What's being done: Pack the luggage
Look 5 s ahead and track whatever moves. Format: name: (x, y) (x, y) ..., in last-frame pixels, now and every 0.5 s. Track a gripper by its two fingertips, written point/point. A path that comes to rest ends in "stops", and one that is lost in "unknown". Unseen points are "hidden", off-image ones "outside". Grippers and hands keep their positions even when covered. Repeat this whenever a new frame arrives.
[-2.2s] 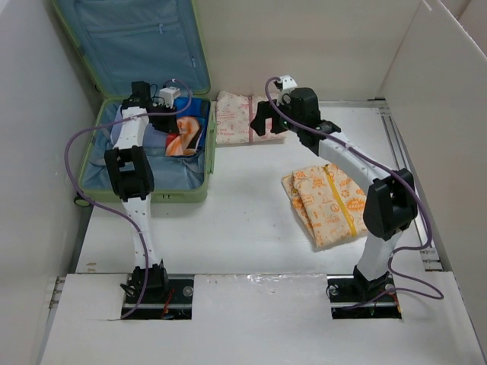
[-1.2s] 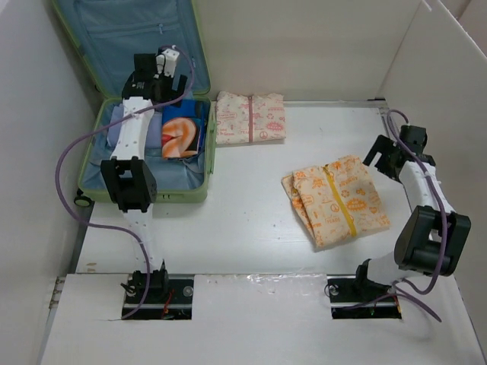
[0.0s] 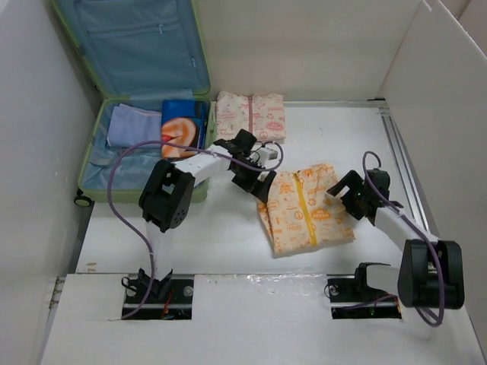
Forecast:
orange-patterned zip pouch: (305, 209) (297, 212) (293, 212) (293, 213) (274, 197) (226, 157) (171, 149) (142, 156) (138, 156) stops
robot's left gripper: (251, 191)/(267, 202) (239, 202)/(260, 208) (244, 210)/(267, 214) (269, 211)/(271, 211) (259, 191)/(260, 192) (211, 141)/(212, 142) (130, 143)/(133, 143) (103, 157)/(105, 158) (88, 137)/(115, 143) (78, 122)/(105, 126) (107, 135)/(128, 136)
robot's right gripper: (328, 191)/(343, 207) (311, 207)/(332, 218) (309, 213)/(331, 224) (307, 214)/(329, 224) (316, 192)/(340, 200) (323, 174)/(350, 179) (317, 152)/(344, 153) (308, 137)/(334, 137) (283, 124)/(306, 122) (269, 123)/(286, 128) (269, 135)/(269, 135)

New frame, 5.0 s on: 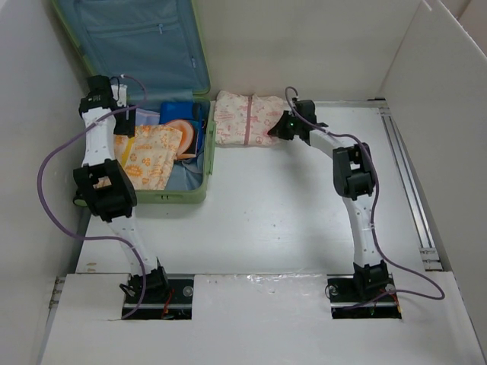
pink-patterned zip pouch: (248, 119) (278, 159) (288, 176) (290, 176) (291, 175) (267, 163) (211, 152) (174, 158) (166, 159) stops
robot's left gripper: (110, 134)/(131, 136) (205, 133)/(222, 143) (249, 175)/(269, 184) (240, 186)/(262, 188) (269, 188)/(270, 188) (252, 151)/(253, 152) (183, 133)/(185, 134) (147, 176)/(148, 177) (135, 166)/(137, 166) (135, 177)/(136, 177) (116, 171)/(141, 164)
robot's right gripper: (270, 135)/(270, 135) (311, 176)/(311, 176) (311, 182)/(330, 187) (313, 177)/(332, 183) (308, 179)/(325, 184) (341, 157)/(365, 163) (339, 158)/(363, 162) (338, 153)/(362, 156) (324, 155)/(348, 156) (314, 151)/(337, 151) (280, 142)/(304, 139)

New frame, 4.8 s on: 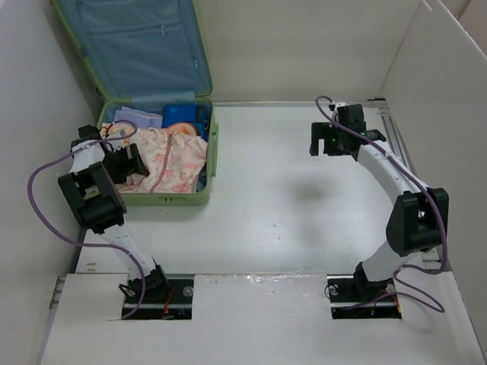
green hard-shell suitcase: (143, 103) (143, 103) (144, 103) (157, 103) (217, 102) (254, 103) (259, 103) (260, 103) (263, 106) (265, 123) (260, 146)
orange-patterned zip pouch: (140, 158) (140, 158) (142, 157) (154, 156) (210, 155) (241, 156) (245, 156) (245, 156) (245, 156) (244, 157) (244, 177)
pink-patterned zip pouch: (165, 160) (165, 160) (167, 159) (180, 157) (237, 157) (271, 159) (275, 159) (275, 159) (274, 159) (273, 160) (271, 176)
blue and orange printed cloth: (184, 132) (184, 132) (185, 132) (195, 131) (247, 129) (279, 132) (283, 132) (283, 132) (283, 132) hidden hidden
robot's left gripper: (132, 181)/(148, 174) (71, 147)/(103, 143) (77, 166)/(98, 165) (100, 161)/(103, 162) (166, 160)/(170, 161) (180, 138)/(196, 142) (173, 39)/(199, 41) (196, 42)/(198, 42) (204, 52)/(205, 53) (202, 95)/(207, 105) (210, 185)/(199, 213)
robot's right gripper: (310, 151)/(334, 150) (213, 137)/(236, 130) (202, 159)/(224, 151) (219, 153)/(224, 153) (282, 152)/(287, 152) (316, 157)/(321, 157) (313, 146)/(331, 144) (310, 142)/(329, 141) (316, 133)/(337, 131) (351, 132)/(376, 138) (368, 141)/(393, 153)

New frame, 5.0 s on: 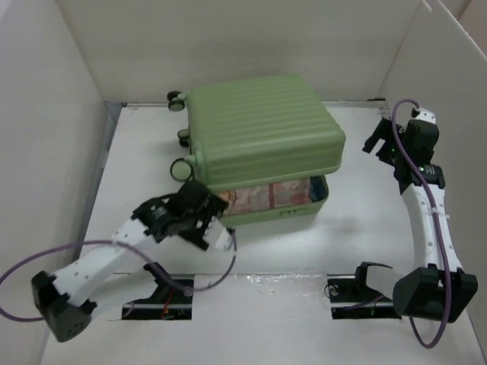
green hard-shell suitcase: (259, 149) (256, 159) (255, 162) (254, 161) (250, 152) (252, 133) (254, 133) (257, 133) (263, 133) (269, 132) (260, 125)
robot's left gripper: (210, 197)/(197, 224) (213, 203)/(208, 240) (195, 199)/(198, 234) (181, 199)/(189, 229) (200, 206)/(204, 220) (304, 176)/(311, 209) (163, 115)/(195, 131) (161, 144)/(189, 158) (175, 155)/(186, 161) (209, 178)/(219, 192) (281, 230)/(279, 240)
robot's right gripper: (367, 141)/(393, 152) (343, 156)/(370, 161) (345, 174)/(373, 176) (337, 200)/(364, 202) (328, 172)/(352, 175) (331, 104)/(355, 104) (312, 141)/(340, 138) (275, 186)/(302, 183) (281, 191)/(298, 189) (325, 177)/(342, 172) (302, 150)/(311, 140)

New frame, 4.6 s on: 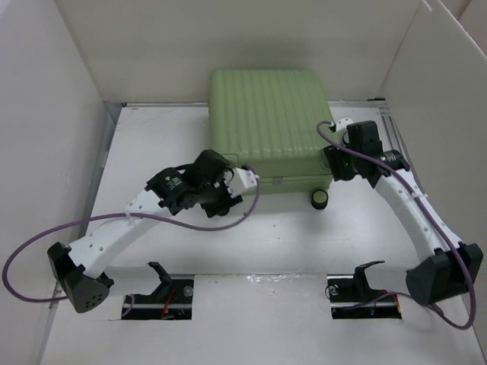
green hard-shell suitcase: (270, 132) (258, 124) (247, 116) (248, 117) (250, 117) (252, 118) (257, 120) (259, 122) (259, 122) (260, 122) (259, 126)
robot's left gripper: (219, 193)/(224, 207) (277, 206)/(272, 232) (194, 134)/(185, 162) (196, 147)/(183, 171) (209, 140)/(197, 161) (209, 147)/(202, 158) (241, 192)/(241, 194) (250, 193)/(234, 222) (246, 170)/(222, 190) (240, 165)/(229, 174) (245, 176)/(235, 187)
robot's right gripper: (330, 171)/(346, 164) (302, 150)/(311, 140) (303, 150)/(312, 140) (304, 149)/(313, 139) (304, 149)/(313, 138) (312, 150)/(329, 137) (341, 149)/(364, 150) (363, 151)/(388, 159) (356, 157)/(380, 164) (354, 161)/(377, 167) (348, 161)/(369, 168)

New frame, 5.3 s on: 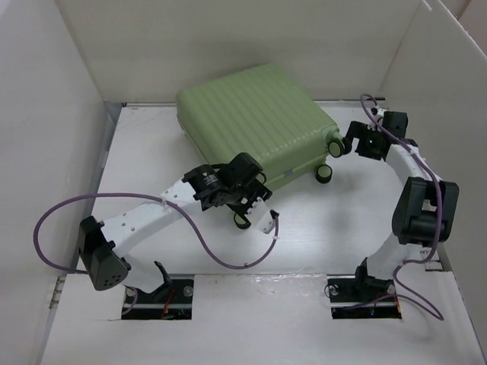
green hard-shell suitcase: (257, 132) (243, 147) (232, 160) (221, 144) (217, 143) (215, 142) (214, 142) (210, 141) (209, 141) (205, 141) (203, 141)
robot's left gripper: (254, 187)/(245, 199) (270, 207)/(266, 222) (287, 213)/(286, 228) (285, 175)/(289, 190) (282, 173)/(287, 188) (280, 172)/(286, 187) (280, 171)/(285, 186) (276, 169)/(282, 183) (276, 167)/(282, 181) (268, 169)/(272, 185) (265, 173)/(269, 189)
robot's right gripper: (339, 148)/(360, 153) (299, 124)/(319, 122) (317, 120)/(339, 119) (321, 121)/(343, 114) (286, 196)/(292, 190) (260, 208)/(266, 202) (258, 205)/(264, 199) (258, 199)/(260, 197) (260, 197)/(260, 197) (286, 164)/(286, 164) (268, 185)/(275, 174)

